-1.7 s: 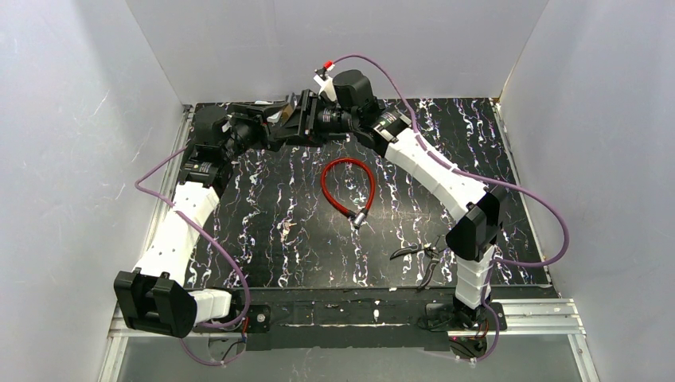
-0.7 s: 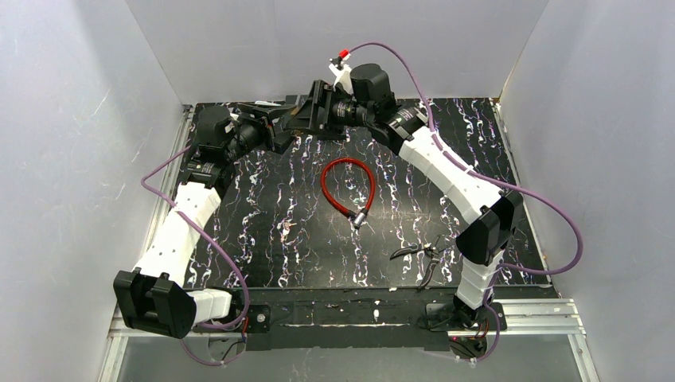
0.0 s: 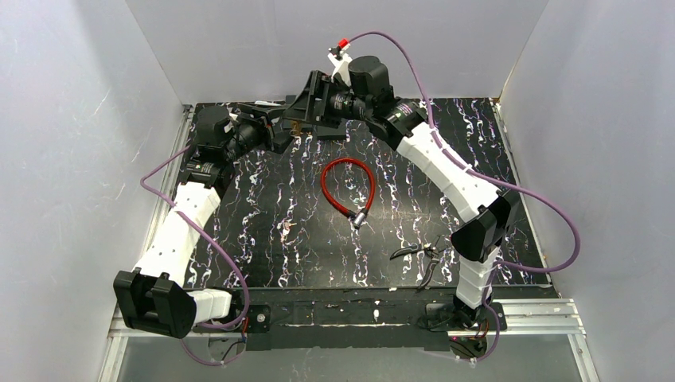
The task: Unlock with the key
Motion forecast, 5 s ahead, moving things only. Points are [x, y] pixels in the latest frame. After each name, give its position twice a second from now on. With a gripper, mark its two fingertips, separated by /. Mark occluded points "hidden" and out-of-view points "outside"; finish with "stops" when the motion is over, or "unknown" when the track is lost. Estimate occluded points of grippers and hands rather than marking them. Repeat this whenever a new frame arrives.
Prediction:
brass padlock: [294, 126] [294, 127] [293, 128] hidden hidden hidden hidden hidden [319, 123] [306, 127] [301, 133]
robot's left gripper: [297, 128]/[294, 110] [295, 128]/[292, 110] [297, 130]/[294, 113] [298, 130]/[295, 113] [298, 131]/[295, 113] [296, 130]/[293, 112] [296, 135]/[294, 116] [289, 138]/[287, 109] [283, 139]/[286, 116] [288, 139]/[291, 117] [289, 133]/[290, 122]
robot's right gripper: [283, 113]/[302, 119] [281, 113]/[299, 118] [285, 122]/[301, 122] [279, 129]/[301, 125] [280, 132]/[301, 126] [293, 128]/[299, 126] [293, 132]/[300, 130] [306, 135]/[312, 133] [320, 134]/[325, 133] [307, 136]/[310, 135] [303, 145]/[307, 143]

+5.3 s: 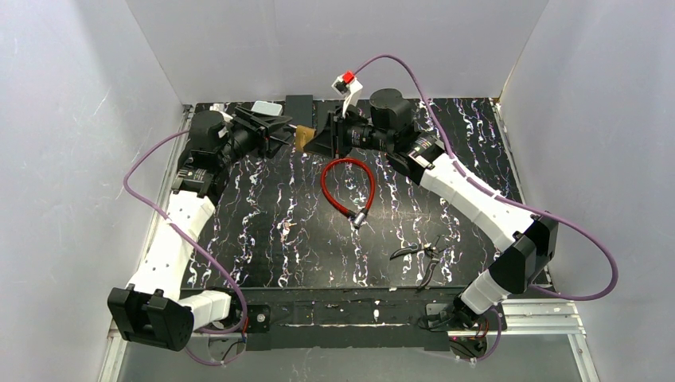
brass padlock: [299, 136] [299, 139] [298, 155] [297, 176] [290, 196] [281, 207] [280, 207] hidden hidden hidden [303, 196]
robot's left gripper: [289, 133]/[290, 122] [297, 146]/[299, 129] [293, 151]/[296, 131] [282, 153]/[285, 132] [258, 157]/[263, 136] [242, 168]/[252, 150] [243, 178]/[254, 161] [247, 183]/[257, 166] stops
robot's right gripper: [304, 145]/[308, 143] [307, 149]/[311, 145] [303, 157]/[306, 151] [316, 163]/[320, 157] [309, 189]/[312, 183] [295, 206]/[298, 201] [287, 221]/[289, 216] [302, 198]/[305, 193] [312, 197]/[314, 192] [308, 207]/[314, 189] [299, 191]/[318, 167]

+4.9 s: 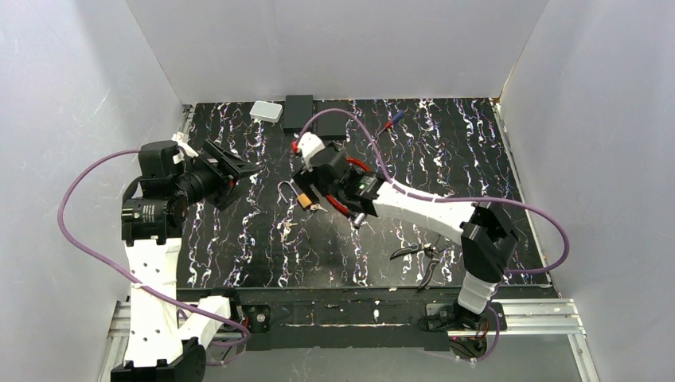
small silver keys: [287, 226] [287, 226] [287, 226] [287, 226] [287, 226] [287, 226] [288, 227] [291, 225] [297, 215] [304, 205] [310, 194]
robot's left gripper: [245, 185]/[256, 168] [243, 186]/[255, 171] [238, 201]/[254, 188] [252, 222]/[269, 212] [271, 221]/[287, 215] [283, 219]/[296, 217] [282, 222]/[291, 221] [289, 222]/[289, 222] [296, 216]/[296, 216] [300, 207]/[300, 207] [306, 192]/[306, 192]
robot's right gripper: [308, 184]/[331, 165] [352, 184]/[380, 180] [354, 175]/[383, 177] [356, 174]/[387, 174] [362, 176]/[394, 175] [366, 180]/[398, 176] [364, 183]/[395, 178] [364, 184]/[395, 178] [361, 183]/[391, 177] [341, 180]/[367, 172] [339, 191]/[358, 178]

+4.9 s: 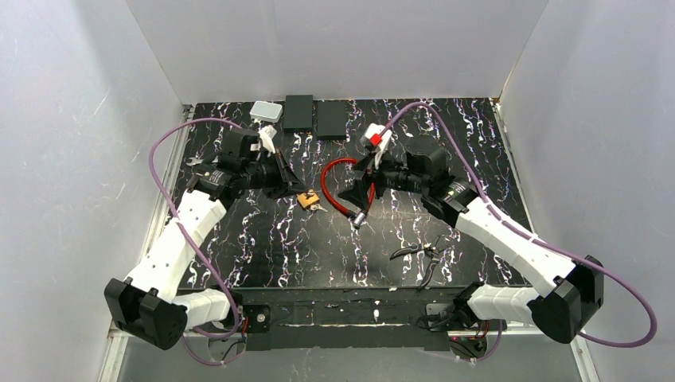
robot's left gripper: [307, 189]/[307, 189] [308, 190]/[308, 190] [308, 193]/[308, 193] [308, 193]/[308, 193] [308, 193]/[308, 193] [308, 192]/[310, 191] [299, 185]/[316, 179] [304, 172]/[316, 169] [316, 182]/[320, 177] [316, 182]/[317, 178] [314, 184]/[315, 181]
robot's right gripper: [337, 193]/[352, 168] [325, 219]/[330, 186] [324, 209]/[327, 188] [320, 204]/[322, 187] [319, 200]/[320, 191] [318, 196]/[318, 196] [322, 182]/[322, 182] [319, 181]/[319, 181] [317, 174]/[317, 174] [318, 171]/[318, 171] [320, 168]/[320, 168]

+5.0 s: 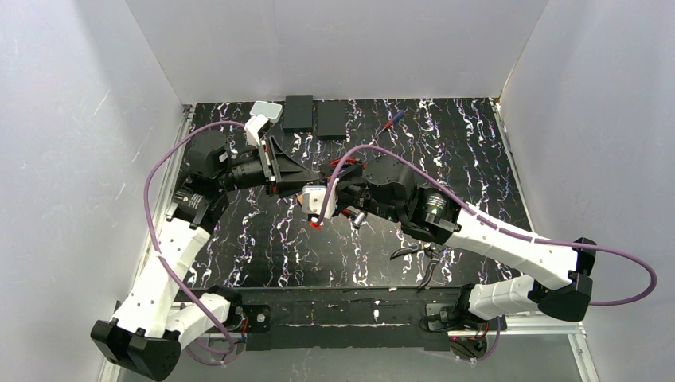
small silver keys: hidden hidden [320, 175] [317, 174] [315, 172] [312, 171] [304, 177] [294, 184] [289, 182] [286, 168] [289, 148]
robot's left gripper: [314, 184]/[316, 180] [313, 184]/[314, 181] [312, 179]/[313, 176] [312, 178]/[312, 178] [309, 178]/[309, 178] [306, 176]/[306, 176] [296, 184]/[296, 184] [288, 192]/[288, 192] [286, 189]/[286, 189] [281, 181]/[281, 181] [285, 158]/[285, 158]
robot's right gripper: [320, 168]/[320, 168] [321, 168]/[321, 168] [322, 168]/[322, 168] [321, 169]/[321, 169] [329, 186]/[338, 155] [344, 140]/[373, 121] [357, 141]/[384, 141] [361, 177]/[389, 182] [360, 192]/[387, 201] [335, 171]/[357, 181] [319, 116]/[313, 118]

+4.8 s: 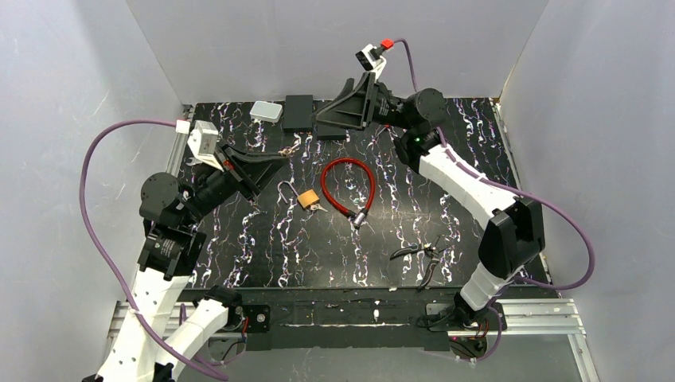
small silver keys: [290, 150] [287, 144] [286, 141] [286, 140] [290, 146] [300, 160] hidden hidden hidden [327, 193] [319, 185]
robot's left gripper: [285, 157]/[285, 157] [281, 149]/[281, 149] [284, 147]/[284, 147] [285, 146]/[285, 146] [286, 144]/[286, 144] [267, 146]/[274, 147] [276, 176]/[285, 176] [283, 185]/[292, 185] [302, 193]/[313, 191] [302, 188]/[311, 193] [303, 178]/[309, 184]
robot's right gripper: [317, 115]/[310, 117] [301, 132]/[295, 131] [294, 136]/[290, 135] [292, 133]/[290, 132] [293, 133]/[293, 133] [301, 160]/[301, 160] [348, 187]/[348, 187] [360, 208]/[360, 208] [337, 187]/[337, 187] [327, 183]/[327, 183] [320, 176]/[320, 176]

